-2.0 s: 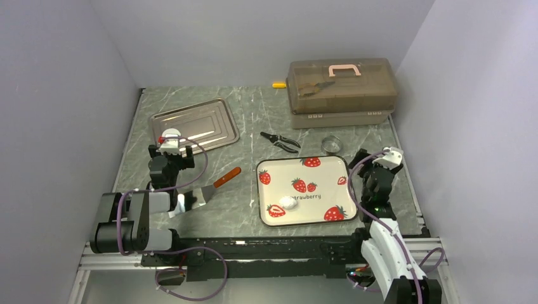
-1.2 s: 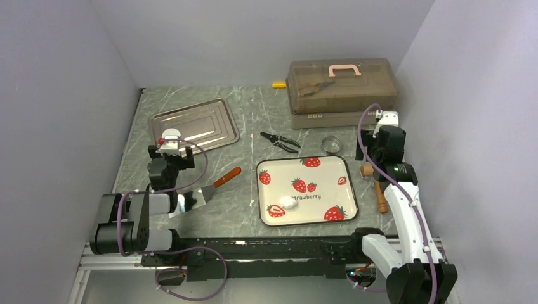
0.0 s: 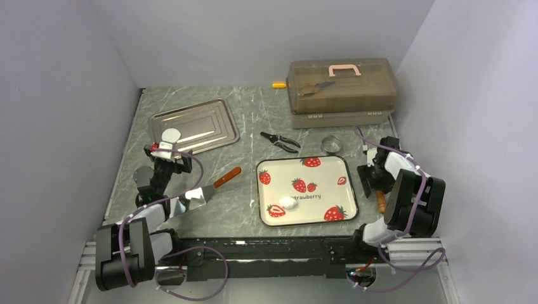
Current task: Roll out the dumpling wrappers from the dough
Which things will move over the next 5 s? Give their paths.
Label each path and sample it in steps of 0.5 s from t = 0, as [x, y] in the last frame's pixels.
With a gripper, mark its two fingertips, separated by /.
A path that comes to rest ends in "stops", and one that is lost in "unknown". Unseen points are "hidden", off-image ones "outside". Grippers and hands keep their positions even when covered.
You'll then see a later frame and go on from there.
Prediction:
wooden dough roller with handle: [376, 186] [368, 170] [347, 151] [296, 154] [290, 153] [288, 163] [288, 160] [285, 160] stops
robot's left gripper: [168, 144]/[192, 150] [170, 147]/[192, 154] [179, 135]/[195, 144] [255, 129]/[257, 158] [278, 136]/[269, 163] [282, 142]/[269, 166] [278, 150]/[272, 161] [271, 154]/[269, 161] [272, 162]/[272, 168] [279, 161]/[278, 168] [281, 162]/[281, 168]
robot's right gripper: [367, 196]/[384, 193] [367, 182]/[373, 181] [345, 158]/[351, 158] [288, 163]/[292, 164] [279, 163]/[282, 164] [273, 169]/[276, 170] [271, 163]/[274, 164] [269, 161]/[279, 162] [286, 160]/[299, 147] [288, 166]/[299, 145] [283, 156]/[287, 147]

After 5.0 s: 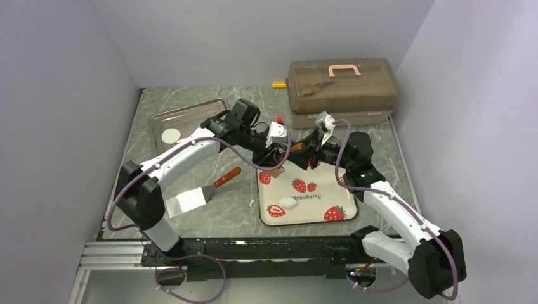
wooden dough roller with handle: [282, 160] [288, 165] [299, 174] [300, 178] [299, 186] [289, 193] [290, 194] [296, 181] [297, 194] [290, 197] [291, 192]
robot's left gripper: [282, 162]/[281, 167] [278, 145]/[278, 166] [258, 157]/[262, 178] [263, 162]/[268, 179] [264, 159]/[270, 172] [260, 165]/[266, 174] [263, 166]/[266, 171] [265, 168]/[267, 171] [266, 166]/[267, 168] [263, 165]/[265, 167] [261, 163]/[262, 165]
robot's right gripper: [284, 154]/[287, 147] [289, 151]/[293, 147] [304, 157]/[310, 157] [307, 161]/[312, 162] [307, 171]/[312, 173] [296, 170]/[303, 171] [293, 174]/[300, 174] [298, 154]/[305, 153] [296, 168]/[303, 166] [280, 184]/[287, 182] [288, 167]/[296, 165]

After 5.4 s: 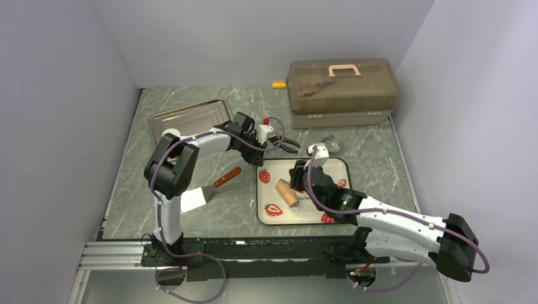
robot's right gripper: [290, 170]/[298, 169] [284, 179]/[292, 178] [289, 167]/[297, 166] [290, 179]/[297, 179] [290, 164]/[298, 163] [292, 179]/[299, 179] [290, 178]/[298, 176] [296, 172]/[304, 171] [297, 175]/[305, 174] [285, 170]/[292, 167] [287, 180]/[294, 177]

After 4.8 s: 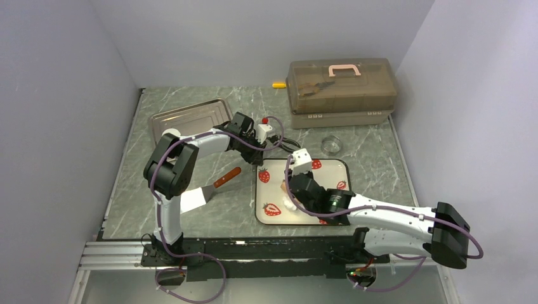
wooden dough roller with handle: [295, 188] [288, 191] [276, 196] [278, 207] [288, 194] [294, 183] [298, 180] [298, 181] [299, 174] [297, 177] [289, 183]
white dough lump: [289, 203] [287, 207] [283, 211] [283, 211] hidden hidden hidden hidden [296, 186] stops
robot's right gripper: [289, 178]/[296, 176] [288, 181]/[295, 178] [269, 185]/[275, 180] [269, 200]/[274, 194] [280, 181]/[286, 176] [280, 180]/[286, 175] [291, 167]/[298, 164] [292, 172]/[299, 169] [297, 159]/[305, 158] [297, 160]/[305, 160] [292, 165]/[299, 165]

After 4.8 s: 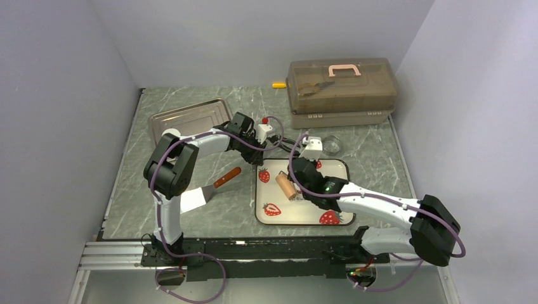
wooden dough roller with handle: [292, 182] [283, 184] [301, 179] [294, 185] [299, 181] [299, 175] [293, 176] [287, 176] [286, 174] [276, 172] [276, 175]
white dough lump: [296, 186] [296, 186] [297, 186] [297, 186] [297, 186] [296, 186] [296, 186] [295, 186] [284, 183] [274, 189] [274, 190]
strawberry-print tray: [303, 191] [303, 191] [303, 191] [303, 191] [303, 191] [303, 191] [302, 191] [302, 191] [287, 191] [275, 199] [275, 199]
robot's left gripper: [261, 163]/[262, 164] [261, 163]/[262, 164] [261, 163]/[262, 164] [261, 163]/[262, 164] [261, 163]/[262, 164] [261, 163]/[262, 164] [261, 163]/[262, 164] [260, 162]/[261, 163] [253, 156]/[253, 158] [250, 154]/[251, 157] [258, 148]/[260, 153]
robot's right gripper: [292, 165]/[300, 165] [279, 166]/[286, 165] [297, 160]/[305, 159] [296, 165]/[304, 166] [295, 163]/[302, 163] [305, 159]/[312, 159] [297, 165]/[305, 166] [281, 163]/[288, 161] [278, 162]/[283, 157] [267, 160]/[271, 155] [267, 165]/[271, 160]

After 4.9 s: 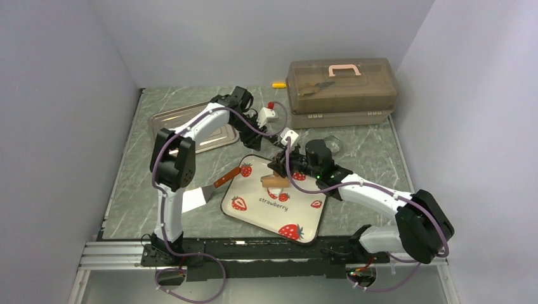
wooden dough roller with handle: [277, 175] [275, 176] [272, 182] [271, 205] [275, 182] [277, 175] [285, 168] [282, 169] [272, 177] [272, 180] [269, 189]
robot's left gripper: [259, 146]/[261, 151] [252, 159]/[255, 164] [251, 160]/[251, 161] stops
robot's right gripper: [267, 165]/[271, 160] [264, 169]/[268, 163] [264, 177]/[269, 171] [260, 192]/[266, 187] [270, 165]/[276, 161] [272, 156]/[278, 154] [283, 145]/[290, 144] [275, 146]/[281, 143] [259, 161]/[264, 156] [262, 163]/[268, 159] [257, 177]/[263, 173]

